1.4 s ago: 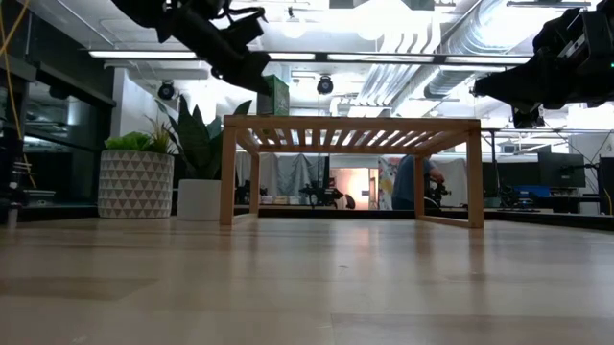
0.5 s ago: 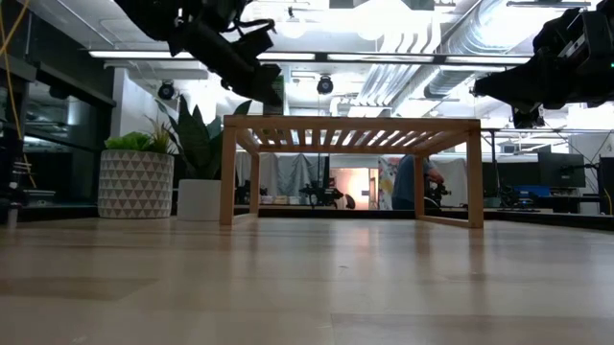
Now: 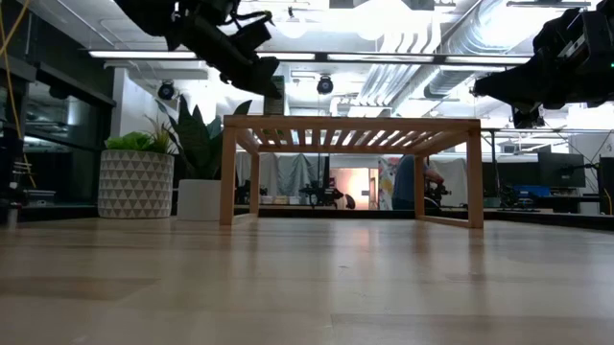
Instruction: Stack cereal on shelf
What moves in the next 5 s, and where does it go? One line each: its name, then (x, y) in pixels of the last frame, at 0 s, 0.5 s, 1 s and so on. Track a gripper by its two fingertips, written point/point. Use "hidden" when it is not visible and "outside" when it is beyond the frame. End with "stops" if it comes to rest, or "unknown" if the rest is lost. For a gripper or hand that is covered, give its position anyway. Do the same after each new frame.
robot's left gripper: (279, 95)/(279, 95) (273, 62)/(273, 62) (236, 18)/(236, 18) (212, 9)/(212, 9) (212, 8)/(212, 8) (211, 6)/(211, 6) outside stops
robot's right gripper: (475, 86)/(475, 86) (475, 86)/(475, 86) (475, 86)/(475, 86) (475, 86)/(475, 86) (475, 86)/(475, 86) (475, 86)/(475, 86) (475, 86)/(475, 86) (475, 86)/(475, 86) (475, 86)/(475, 86) (475, 84)/(475, 84) outside

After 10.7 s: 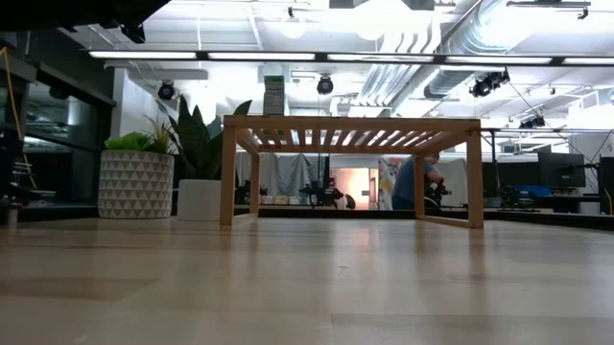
robot's right gripper: outside outside (544, 58)/(544, 58) (525, 20)/(525, 20) (515, 28)/(519, 31) outside outside (590, 38)/outside (566, 11)/outside outside outside

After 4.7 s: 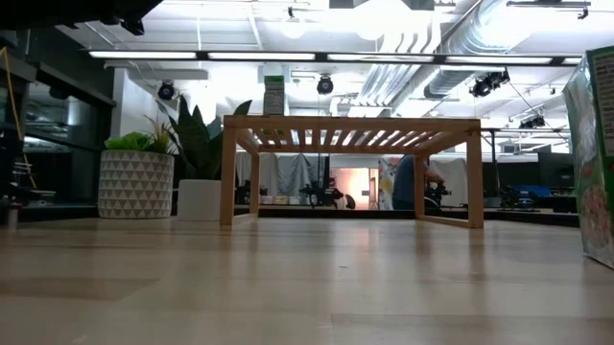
robot's right gripper: outside outside outside outside/(548, 1) (607, 30)/(536, 37) outside outside outside outside outside outside/(586, 67)

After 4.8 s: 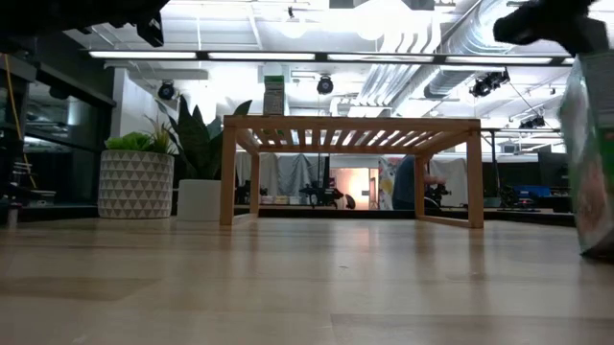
green Apple Jacks cereal box: (600, 155) (601, 155) (603, 155) (603, 155) (603, 155) (603, 155) (600, 156) (590, 156) (580, 157) (576, 157) (569, 157)
robot's right gripper: outside outside/(588, 46) outside/(555, 43) outside/(520, 29) outside/(524, 19) outside/(531, 27) outside/(553, 71) outside/(527, 72) outside/(515, 50) (606, 46)/(512, 66) (612, 64)/(516, 85)

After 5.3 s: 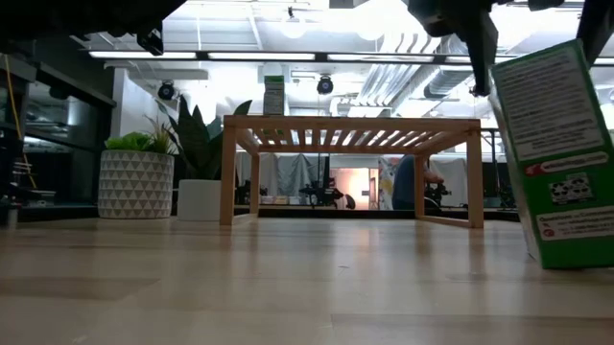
green Apple Jacks cereal box: (561, 157) (505, 123) (418, 66) (331, 8) (316, 25) (327, 70) (321, 89) (320, 93) (319, 94) (315, 95) (310, 98)
robot's right gripper: (575, 79)/(489, 91) (594, 108)/(501, 121) (577, 113)/(510, 122) outside (328, 9)/(334, 6) (331, 55)/(339, 59) (318, 74)/(326, 77) (319, 82)/(327, 85) (319, 82)/(326, 86) (315, 81)/(326, 86) (300, 71)/(312, 77)

